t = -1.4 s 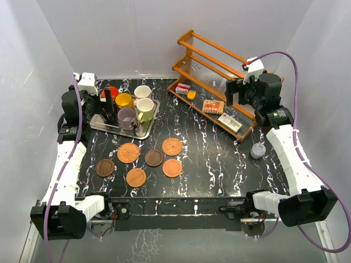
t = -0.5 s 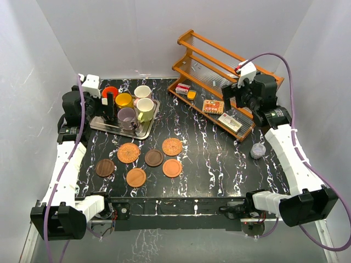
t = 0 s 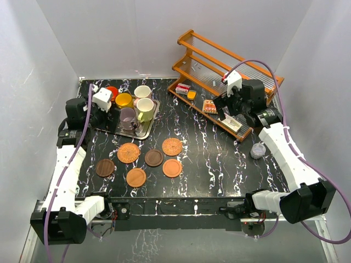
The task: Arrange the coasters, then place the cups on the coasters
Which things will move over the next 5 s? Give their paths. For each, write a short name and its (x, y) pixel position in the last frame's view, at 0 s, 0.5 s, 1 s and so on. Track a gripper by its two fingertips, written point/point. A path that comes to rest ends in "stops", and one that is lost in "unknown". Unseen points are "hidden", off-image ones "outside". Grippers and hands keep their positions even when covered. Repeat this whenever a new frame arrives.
dark wooden coaster: (105, 168) (105, 168) (105, 168) (105, 168) (105, 168) (105, 168) (105, 168) (105, 168) (107, 169) (120, 178) (123, 180)
light wooden coaster: (136, 178) (136, 178) (136, 178) (136, 178) (136, 178) (136, 178) (136, 178) (136, 178) (137, 178) (142, 179) (143, 179)
robot's left gripper: (100, 111)/(120, 120) (107, 130)/(123, 142) (115, 140)/(126, 154) (120, 142)/(130, 157) (124, 139)/(134, 154) (122, 141)/(134, 154) (123, 141)/(134, 156) (96, 147)/(108, 161) (99, 153)/(108, 168) (122, 160)/(126, 176) (138, 162)/(141, 179)
robot's right gripper: (217, 109)/(236, 98) (211, 125)/(227, 113) (210, 131)/(224, 119) (212, 132)/(226, 120) stops

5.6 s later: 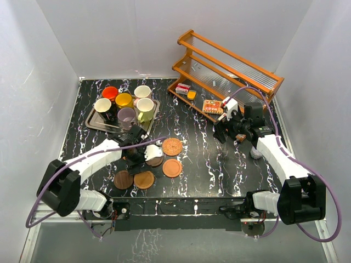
dark wooden coaster: (123, 180) (123, 180) (124, 180) (124, 180) (124, 180) (125, 180) (129, 179) (146, 176) (173, 167) (185, 161) (185, 161)
light wooden coaster: (144, 179) (144, 179) (145, 180) (147, 182) (149, 184) (149, 184) (150, 184) (160, 187) (169, 191) stops
light wooden coaster: (172, 168) (172, 168) (172, 168) (172, 168) (172, 168) (172, 168) (172, 168) (176, 167) (191, 161) (203, 156) (203, 156)
robot's left gripper: (134, 156)/(137, 173) (121, 161)/(124, 179) (129, 158)/(133, 176) (142, 157)/(144, 175) (138, 152)/(141, 170) (123, 162)/(125, 180) (137, 160)/(139, 178) (153, 159)/(153, 176) (189, 145)/(188, 163) (186, 139)/(189, 156) (175, 130)/(181, 145)
robot's right gripper: (214, 135)/(227, 123) (214, 135)/(227, 123) (214, 135)/(227, 123) (215, 134)/(228, 123) (215, 134)/(229, 123) (215, 134)/(229, 123) (215, 134)/(229, 123) (216, 134)/(230, 122) (218, 132)/(232, 121) stops

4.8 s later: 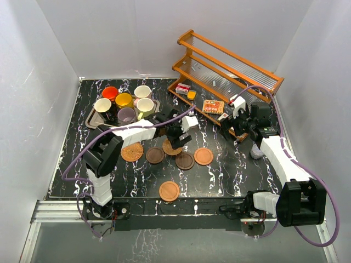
woven rattan coaster: (132, 152) (132, 152) (132, 152) (129, 150) (126, 146) (124, 144) (124, 144) (124, 144) hidden hidden (124, 144)
woven rattan coaster: (172, 146) (172, 146) (170, 157) (161, 172) (145, 179) (136, 182) (136, 182) (132, 179) stops
dark wooden coaster: (185, 161) (185, 161) (187, 166) stops
dark wooden coaster: (155, 156) (155, 156) (149, 159) (144, 161) (139, 161) hidden hidden (134, 159) (134, 159) (136, 159) (154, 157)
robot's left gripper: (178, 131)/(184, 146) (172, 131)/(177, 146) (172, 141)/(175, 158) (166, 156)/(167, 173) (149, 166)/(149, 183) (133, 166)/(134, 184) (126, 164)/(128, 183) (117, 160)/(122, 178) (129, 145)/(135, 162) (136, 142)/(141, 159) (160, 143)/(162, 160)

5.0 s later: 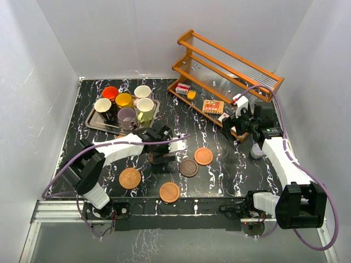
woven rattan coaster: (124, 144) (124, 144) (124, 144) (124, 144) (126, 149) (129, 157) (133, 156) stops
robot's left gripper: (161, 143)/(163, 160) (157, 137)/(162, 154) (122, 132)/(133, 146) (109, 129)/(122, 141) (113, 134)/(125, 147) (123, 143)/(132, 157) (127, 141)/(136, 155) (129, 141)/(138, 156) (150, 141)/(155, 159) (175, 164)/(172, 182) (186, 153)/(186, 171)

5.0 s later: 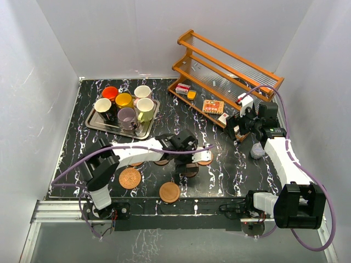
dark wooden coaster: (189, 168) (189, 168) (176, 176) (166, 176) (160, 176) (160, 176) (159, 176) stops
robot's left gripper: (187, 153)/(187, 171) (187, 151)/(186, 169) (173, 157)/(171, 174) (161, 157)/(160, 175) (156, 160)/(155, 178) (158, 161)/(157, 179) (160, 157)/(159, 175) (159, 162)/(158, 180) (160, 165)/(157, 184) (173, 165)/(170, 183) (180, 172)/(174, 190)

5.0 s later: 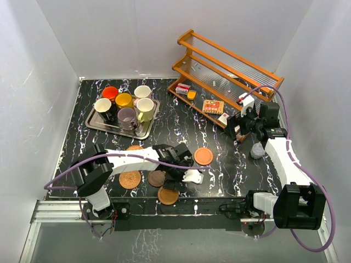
light wooden coaster: (168, 194) (176, 190) (185, 181) (191, 175) (188, 175) (186, 174) (185, 174) (182, 175) (179, 176) stops
robot's left gripper: (180, 172)/(174, 190) (187, 166)/(184, 184) (192, 157)/(191, 175) (188, 150)/(188, 168) (184, 153)/(182, 170) (181, 153)/(180, 171) (181, 156)/(179, 173) (180, 159)/(178, 177) (179, 164)/(176, 181) (180, 168)/(178, 184) (184, 164)/(182, 181)

